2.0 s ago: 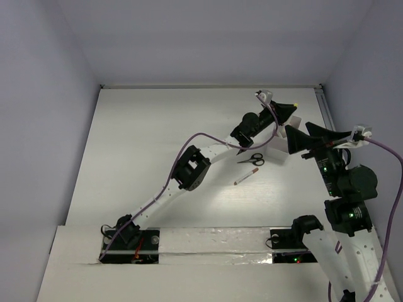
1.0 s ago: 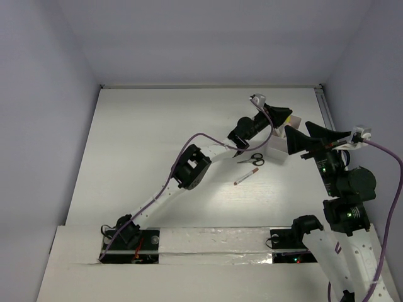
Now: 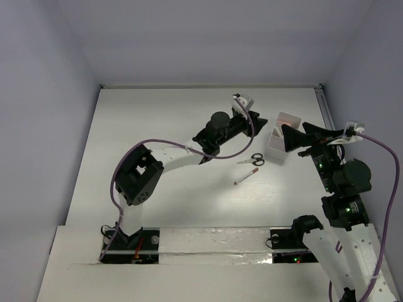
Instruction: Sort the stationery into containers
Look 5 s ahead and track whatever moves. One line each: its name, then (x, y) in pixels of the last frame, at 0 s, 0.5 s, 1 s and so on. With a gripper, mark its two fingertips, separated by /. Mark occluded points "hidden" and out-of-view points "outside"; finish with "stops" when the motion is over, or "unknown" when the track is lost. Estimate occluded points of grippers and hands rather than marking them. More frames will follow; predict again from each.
white marker with brown cap: (246, 176) (246, 176) (255, 187) (260, 196) (260, 196) (260, 196) (260, 196) (257, 195) (256, 184) (263, 159) (278, 122)
left gripper: (259, 115)/(268, 121) (260, 149)/(265, 156) (261, 160)/(270, 165) (260, 160)/(270, 165) (263, 170)/(270, 176) (261, 180)/(268, 188) (259, 185)/(267, 192) (258, 185)/(264, 189) (259, 175)/(263, 178) (264, 150)/(268, 151) (282, 104)/(286, 106)
right gripper: (281, 125)/(303, 123) (280, 125)/(302, 123) (279, 125)/(302, 124) (279, 125)/(301, 125) (279, 126)/(301, 125) (278, 126)/(300, 125) (278, 126)/(299, 125) (278, 126)/(300, 125) (288, 127)/(310, 128) (307, 129)/(328, 133) (306, 128)/(327, 133)

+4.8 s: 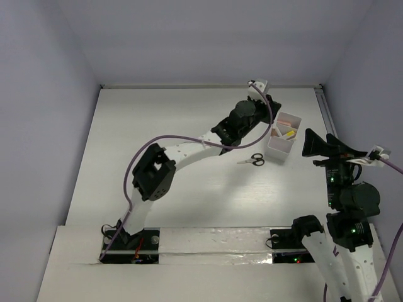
white marker with brown cap: (275, 122) (284, 121) (286, 123) (285, 127) hidden (279, 133) stops
black-handled scissors: (253, 160) (253, 160) (253, 160) (253, 160) (253, 160) (253, 160) hidden hidden hidden hidden (268, 148)
left gripper: (277, 104)/(281, 106) (289, 103)/(293, 106) (292, 105)/(296, 108) (290, 110)/(294, 112) (286, 114)/(292, 119) (271, 137)/(278, 141) (263, 151)/(268, 158) (259, 157)/(262, 165) (257, 158)/(260, 164) (255, 158)/(258, 163) (271, 150)/(272, 154)
right gripper: (307, 128)/(327, 133) (305, 127)/(326, 132) (305, 127)/(325, 132) (304, 127)/(324, 131) (303, 126)/(324, 130) (298, 126)/(319, 129) stops

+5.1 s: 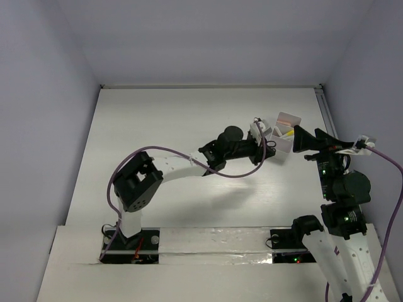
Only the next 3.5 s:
black-handled scissors: (268, 148) (279, 148) hidden hidden (286, 139) (287, 145) stops
left gripper: (273, 149)/(275, 153) (284, 147)/(285, 151) (294, 139)/(294, 143) (295, 139)/(295, 143) (293, 136)/(293, 140) (288, 137)/(289, 143) (280, 126)/(285, 139) (241, 127)/(233, 147)

